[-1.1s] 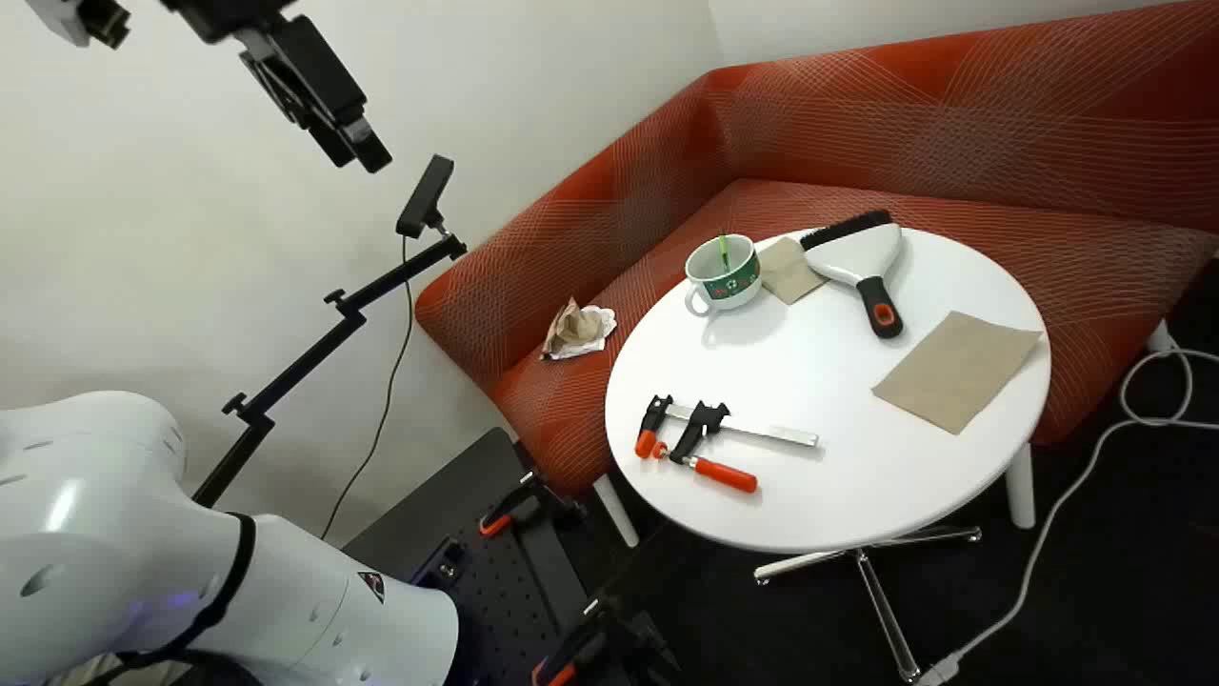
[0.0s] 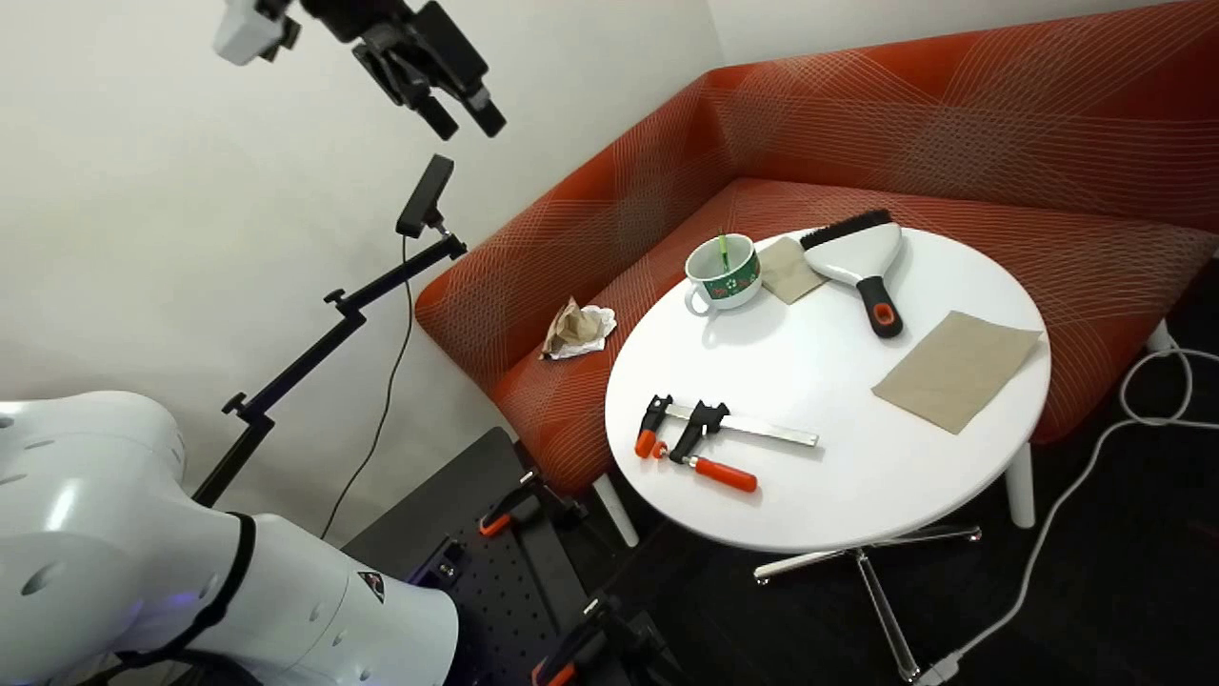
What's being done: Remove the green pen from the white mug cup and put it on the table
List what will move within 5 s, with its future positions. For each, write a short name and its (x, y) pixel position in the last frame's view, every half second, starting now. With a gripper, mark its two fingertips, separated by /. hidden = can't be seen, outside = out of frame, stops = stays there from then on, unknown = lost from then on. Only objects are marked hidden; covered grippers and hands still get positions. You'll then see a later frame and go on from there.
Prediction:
gripper: (500, 128)/(455, 133) (596, 149)/(548, 162) (623, 154)/(574, 169) (631, 145)/(582, 161) (678, 168)/(628, 185) (710, 201)/(660, 214) (723, 224)/(680, 232) (728, 241)/(695, 246) (738, 248)/(704, 253) (741, 257)/(711, 260) (734, 262)/(718, 264)

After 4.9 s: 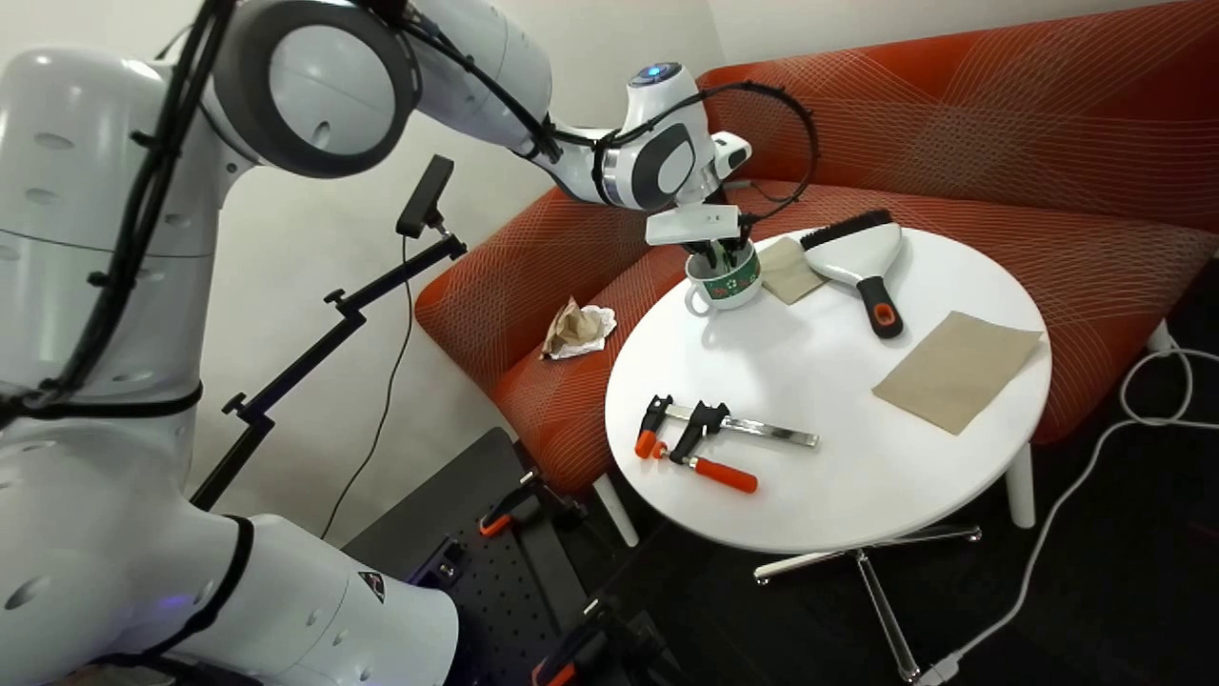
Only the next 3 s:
green pen: (724, 252) (715, 233) (706, 215) (710, 231) (738, 285) (762, 333) (784, 372)
gripper: (736, 262)/(716, 264) (728, 258)/(722, 258) (716, 212)/(710, 213) (692, 204)/(686, 205) (731, 257)/(725, 257) (769, 331)/(764, 329) (785, 353)/(757, 345)

